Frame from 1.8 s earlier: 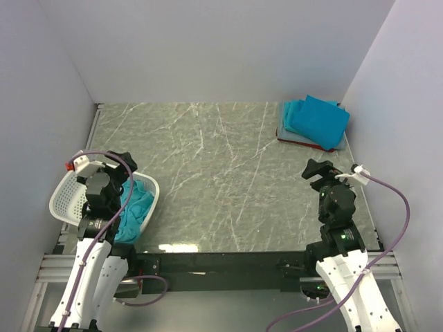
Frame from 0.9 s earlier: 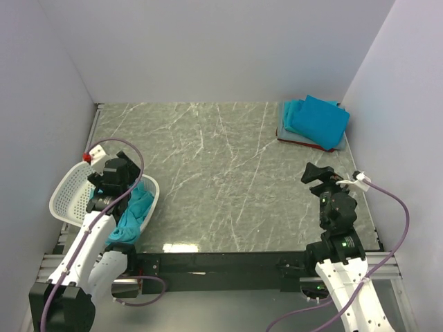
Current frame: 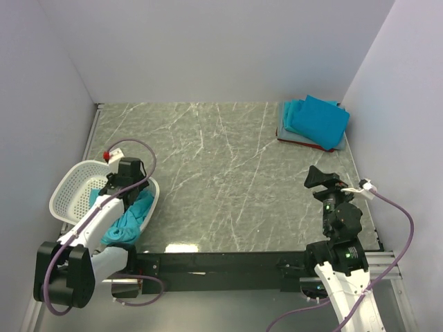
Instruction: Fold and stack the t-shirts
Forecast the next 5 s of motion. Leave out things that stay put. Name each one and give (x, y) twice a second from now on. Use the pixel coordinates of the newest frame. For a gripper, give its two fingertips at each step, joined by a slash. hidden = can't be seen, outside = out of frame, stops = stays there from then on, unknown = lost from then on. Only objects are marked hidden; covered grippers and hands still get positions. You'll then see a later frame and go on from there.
turquoise t-shirt: (125, 212) (127, 205) (133, 191) (169, 148) (203, 153) (199, 135) (197, 120) (199, 119) (208, 126) (217, 143) (219, 157)
robot's left gripper: (128, 187)/(140, 180) (137, 181)/(137, 181) (143, 135)/(143, 135) (197, 69)/(197, 69) (212, 81)/(212, 81) (211, 92)/(211, 92) (220, 28)/(220, 28) (222, 27)/(222, 27) (231, 31)/(231, 31) (249, 89)/(253, 93) (206, 140)/(224, 142)
robot's right gripper: (312, 165)/(328, 176) (313, 166)/(329, 176) (311, 165)/(327, 176) (311, 163)/(328, 175) (311, 163)/(328, 174) (310, 163)/(327, 174) (309, 163)/(327, 174) (309, 162)/(326, 173) (309, 161)/(326, 173) (309, 162)/(326, 172) (296, 161)/(311, 168)

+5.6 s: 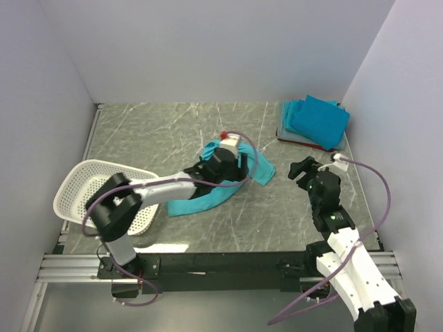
turquoise t-shirt: (221, 176) (221, 176) (220, 175) (218, 174) (217, 174) (211, 172) (205, 169) (203, 168) (202, 168) (202, 167) (216, 151)
robot's left gripper: (232, 166)/(247, 170) (254, 178)/(266, 184) (262, 179)/(272, 185) (263, 176)/(270, 180) (263, 177)/(263, 177) (215, 114)/(215, 114) (185, 110)/(185, 110) (176, 109)/(176, 109) (173, 112)/(173, 112) (169, 112)/(169, 112) (164, 100)/(164, 100)
robot's right gripper: (293, 163)/(308, 171) (306, 160)/(321, 170) (307, 161)/(321, 171) (307, 161)/(322, 171) (308, 162)/(323, 172) (298, 162)/(312, 170) (251, 175)/(264, 176) (205, 187)/(218, 184) (198, 184)/(212, 182) (206, 182)/(206, 182) (247, 147)/(247, 147)

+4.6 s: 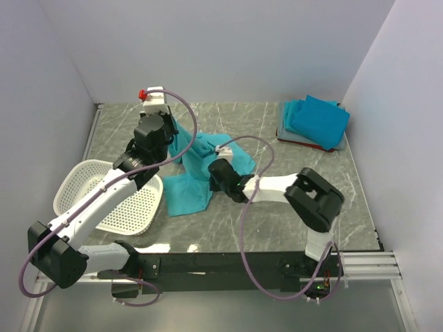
turquoise t-shirt: (202, 167) (219, 147) (224, 166) (225, 167) (225, 167) (225, 167) (225, 167) (224, 167) (224, 167) (224, 165) (225, 163)
robot's left gripper: (167, 111)/(167, 111) (162, 99)/(162, 99) (163, 128)/(163, 128) (160, 129)/(160, 129) (160, 129)/(160, 129) (159, 129)/(159, 129) (157, 129)/(157, 129) (156, 130)/(156, 130) (152, 129)/(152, 129) (150, 129)/(150, 129) (147, 130)/(147, 130)
robot's right gripper: (212, 179)/(212, 179) (244, 152)/(250, 153) (251, 171)/(269, 174) (268, 170)/(281, 174) (275, 169)/(284, 173) (275, 171)/(281, 173) (276, 174)/(281, 176) (276, 173)/(280, 175) (274, 174)/(281, 177) (277, 176)/(277, 176) (289, 159)/(289, 159)

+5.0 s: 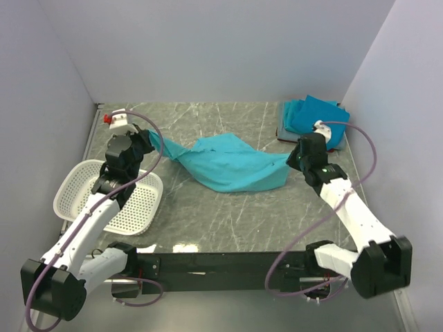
turquoise t-shirt: (225, 163) (224, 153) (225, 158) (228, 160) (225, 129) (227, 146) (233, 171) (236, 187) stops
robot's left gripper: (147, 130)/(147, 130) (132, 120)/(132, 120) (107, 104)/(107, 104) (150, 85)/(150, 85) (132, 73)/(132, 73) (83, 101)/(83, 101) (139, 82)/(139, 82) (202, 100)/(214, 99) (190, 119)/(205, 118) (185, 149)/(200, 147) (189, 154)/(204, 151)
robot's right gripper: (291, 156)/(291, 156) (307, 142)/(307, 142) (348, 121)/(348, 121) (322, 104)/(322, 104) (344, 98)/(344, 98) (380, 116)/(380, 116) (369, 127)/(369, 127) (328, 131)/(340, 138) (299, 138)/(313, 145) (265, 163)/(277, 167) (265, 171)/(276, 176)

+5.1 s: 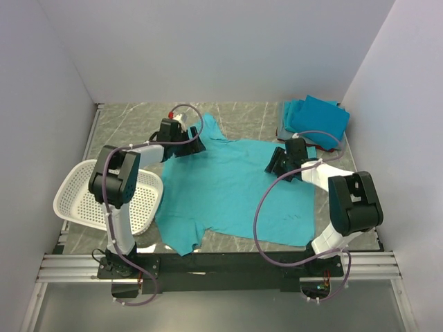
turquoise t-shirt: (234, 188) (237, 183) (240, 177) (240, 177) (240, 177) (243, 175) (248, 174) (253, 173) stops
robot's left gripper: (191, 152)/(205, 149) (199, 142)/(212, 139) (209, 133)/(223, 131) (202, 131)/(218, 130) (188, 162)/(205, 159) (195, 155)/(210, 153) (213, 146)/(228, 145) (220, 143)/(235, 142) (209, 136)/(227, 136) (167, 154)/(185, 150) (161, 154)/(179, 149)
robot's right gripper: (266, 170)/(277, 175) (270, 165)/(280, 171) (273, 161)/(283, 167) (265, 149)/(275, 153) (244, 168)/(254, 171) (252, 168)/(262, 173) (263, 162)/(271, 168) (271, 160)/(279, 166) (273, 155)/(281, 161) (217, 163)/(227, 164) (197, 175)/(205, 174)

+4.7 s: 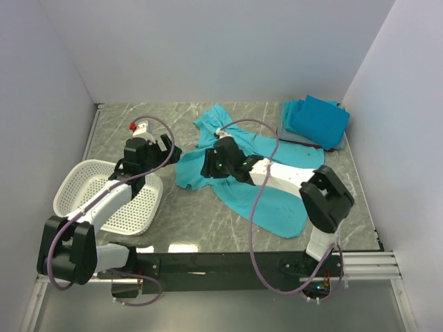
robot's left gripper: (162, 154)/(181, 150) (160, 154)/(178, 150) (162, 154)/(180, 150) (173, 159)/(189, 156) (190, 173)/(201, 172) (198, 187)/(209, 186) (199, 187)/(210, 186) (201, 188)/(201, 188) (188, 187)/(193, 187) (186, 198)/(194, 197) (193, 199)/(200, 198)
robot's right gripper: (202, 173)/(210, 172) (200, 175)/(208, 174) (207, 180)/(211, 180) (223, 177)/(223, 177) (232, 173)/(232, 173) (231, 175)/(231, 175) stops

